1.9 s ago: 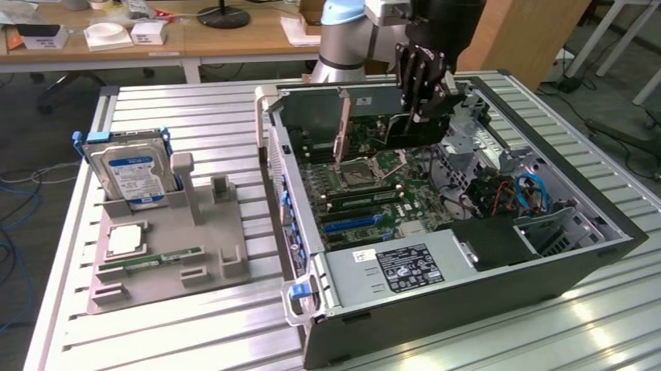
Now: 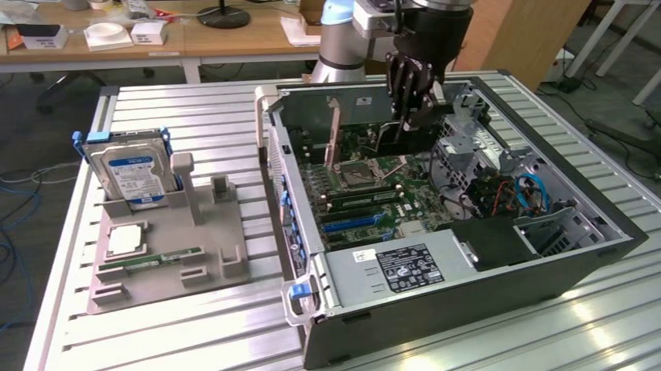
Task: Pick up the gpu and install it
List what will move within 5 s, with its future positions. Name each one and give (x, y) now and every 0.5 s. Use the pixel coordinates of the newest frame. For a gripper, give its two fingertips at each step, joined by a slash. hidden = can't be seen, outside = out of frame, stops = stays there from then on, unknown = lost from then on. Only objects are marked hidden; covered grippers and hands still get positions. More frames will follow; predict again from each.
graphics card with metal bracket: (383, 140) (380, 142) (377, 144) (374, 146) (371, 148) (370, 151) (370, 153) (370, 155) (369, 157) stops
gripper: (398, 134)/(402, 141) (392, 137)/(397, 144) (389, 138)/(393, 146) (385, 140)/(390, 147) (384, 142)/(389, 149) (384, 144)/(388, 152) (384, 147)/(389, 154) (384, 149)/(388, 156) (383, 150)/(388, 158) stops

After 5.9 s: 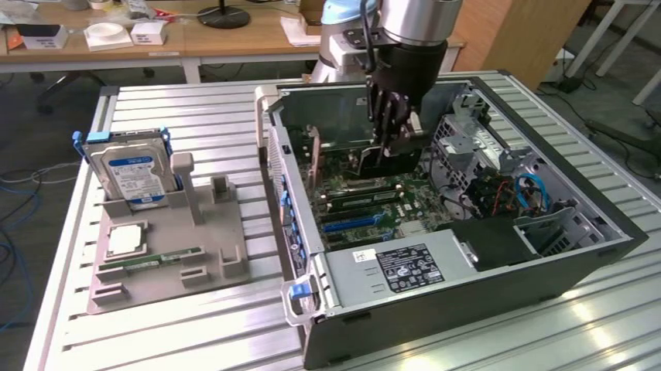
graphics card with metal bracket: (366, 165) (365, 167) (364, 170) (363, 172) (362, 174) (361, 177) (361, 179) (360, 181) (359, 183) stops
gripper: (378, 158)/(383, 166) (377, 160)/(381, 168) (376, 163)/(380, 171) (375, 165)/(379, 173) (374, 167)/(378, 175) (373, 170)/(378, 178) (372, 172)/(377, 180) (372, 174)/(376, 182) (371, 176)/(375, 184) stops

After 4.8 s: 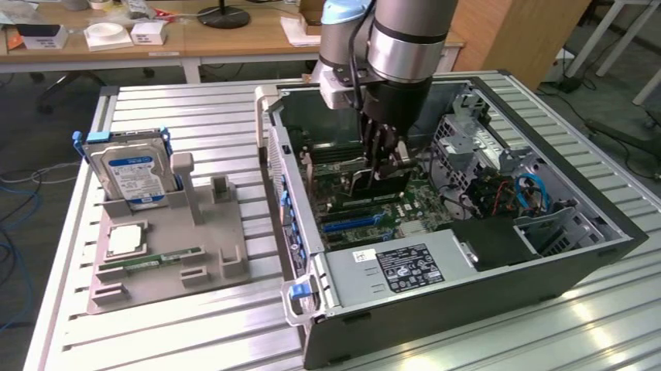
gripper: (370, 179)/(374, 187) (369, 182)/(373, 190) (367, 184)/(372, 192) (366, 187)/(370, 195) stops

